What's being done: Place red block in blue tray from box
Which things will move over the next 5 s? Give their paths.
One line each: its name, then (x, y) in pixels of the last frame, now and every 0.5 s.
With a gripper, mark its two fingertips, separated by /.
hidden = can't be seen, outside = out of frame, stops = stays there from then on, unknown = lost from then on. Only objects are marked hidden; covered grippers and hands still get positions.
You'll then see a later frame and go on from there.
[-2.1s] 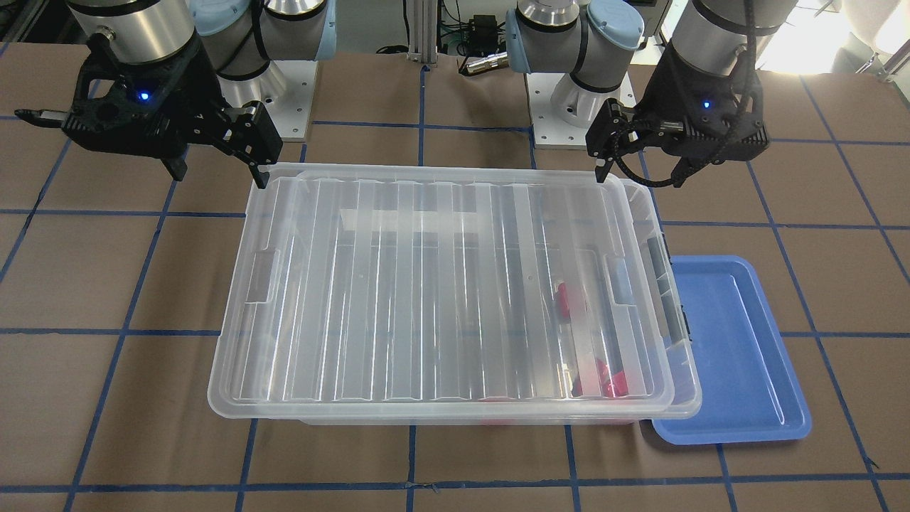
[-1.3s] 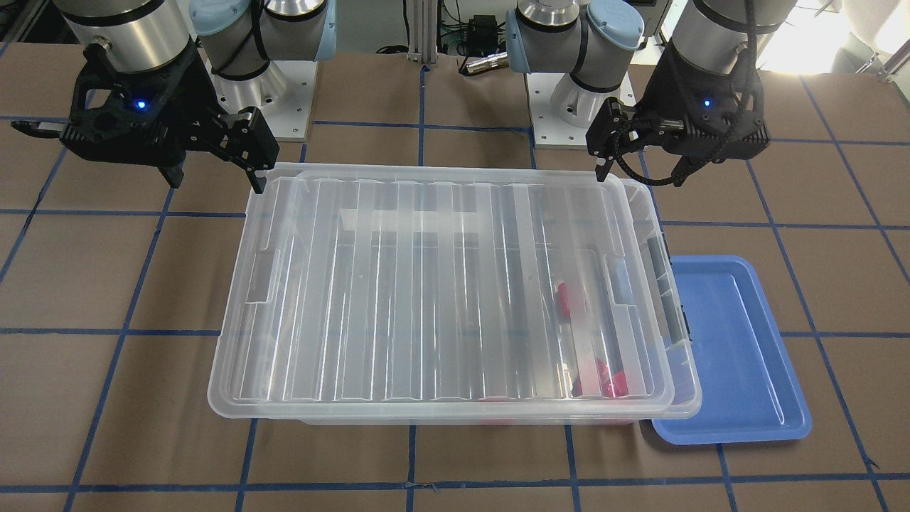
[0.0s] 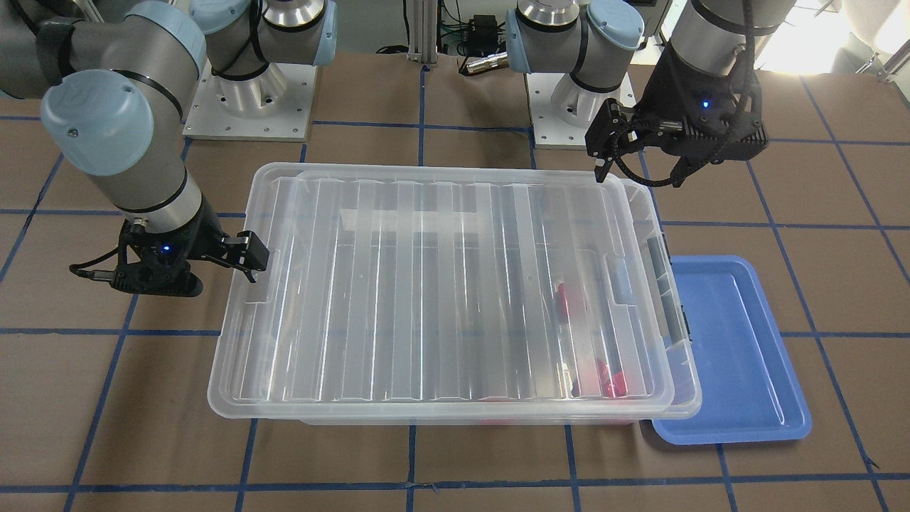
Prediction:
clear ribbed plastic lid: (441, 284) (394, 284) (348, 283) (311, 283) stops
red block: (569, 300) (569, 300) (569, 300) (569, 300) (569, 300) (569, 300) (569, 300) (569, 300) (569, 300) (584, 295) (607, 287)
robot's left gripper: (669, 183)/(600, 179) (669, 183)/(600, 179) (670, 183)/(600, 179) (669, 184)/(600, 179) (657, 217)/(592, 214) (622, 268)/(566, 267) (603, 267)/(553, 272) (594, 276)/(546, 281) (592, 286)/(546, 292) (579, 295)/(560, 297) (607, 280)/(587, 282)
robot's right gripper: (253, 275)/(191, 271) (194, 280)/(129, 277) (136, 277)/(72, 271) (111, 273)/(46, 267) (99, 234)/(26, 229) (139, 181)/(61, 174) (250, 188)/(173, 181) (266, 192)/(190, 186) stops

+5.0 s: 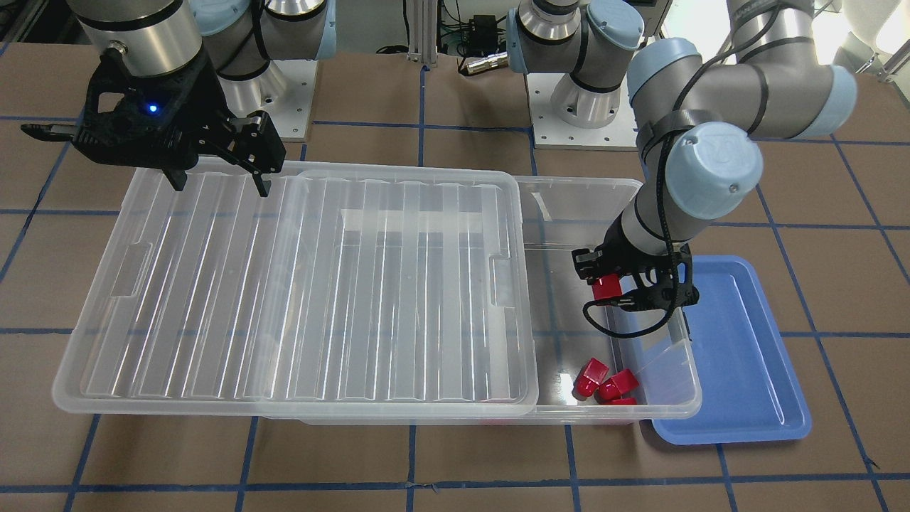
clear ribbed plastic lid: (311, 283) (311, 283) (311, 283) (314, 283) (324, 283) (334, 283) (373, 284) (410, 285) (436, 285) (461, 286) (461, 286)
red block: (607, 287) (653, 295) (698, 303) (732, 309) (725, 312) (717, 315) stops
robot's left gripper: (608, 279)/(588, 281) (705, 266)/(682, 268) (765, 293)/(746, 292) (730, 302)/(713, 302) (737, 307)/(711, 307) (786, 277)/(735, 275) (760, 226)/(695, 222) (716, 191)/(645, 183) (683, 177)/(612, 168) (682, 174)/(611, 168) (690, 172)/(618, 170)
robot's right gripper: (263, 190)/(186, 184) (228, 197)/(150, 190) (62, 205)/outside (66, 230)/outside (93, 252)/(30, 251) (117, 255)/(58, 255) (168, 261)/(111, 263) (221, 261)/(164, 267) (245, 262)/(187, 269) (222, 232)/(149, 237) (253, 193)/(172, 197)

